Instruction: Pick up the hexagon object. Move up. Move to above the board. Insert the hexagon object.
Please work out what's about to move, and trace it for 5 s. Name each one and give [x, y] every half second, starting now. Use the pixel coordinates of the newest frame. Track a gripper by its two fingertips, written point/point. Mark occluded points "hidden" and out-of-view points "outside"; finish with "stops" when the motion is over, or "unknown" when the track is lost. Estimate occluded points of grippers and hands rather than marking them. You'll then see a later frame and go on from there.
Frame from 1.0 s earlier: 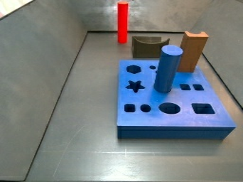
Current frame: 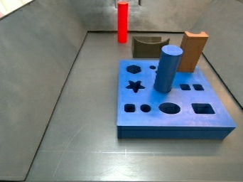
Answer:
red hexagonal peg: [123, 22] [125, 22] [130, 21] [129, 21] [130, 17] [132, 6] [140, 3] [143, 2] hidden hidden [132, 2]
gripper: [139, 5]/[119, 8] [142, 13]/[122, 16] [136, 14]/[127, 15] [135, 13]/[126, 14] [136, 10]/[127, 11] outside outside outside outside outside outside

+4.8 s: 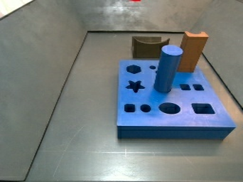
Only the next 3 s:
red hexagonal peg: [135, 0] [128, 4] [120, 6] [135, 11] [145, 26] [138, 39] [136, 52]
gripper: outside outside outside outside [157, 12]/[140, 11] [148, 31]/[132, 30] [145, 44]/[131, 44]

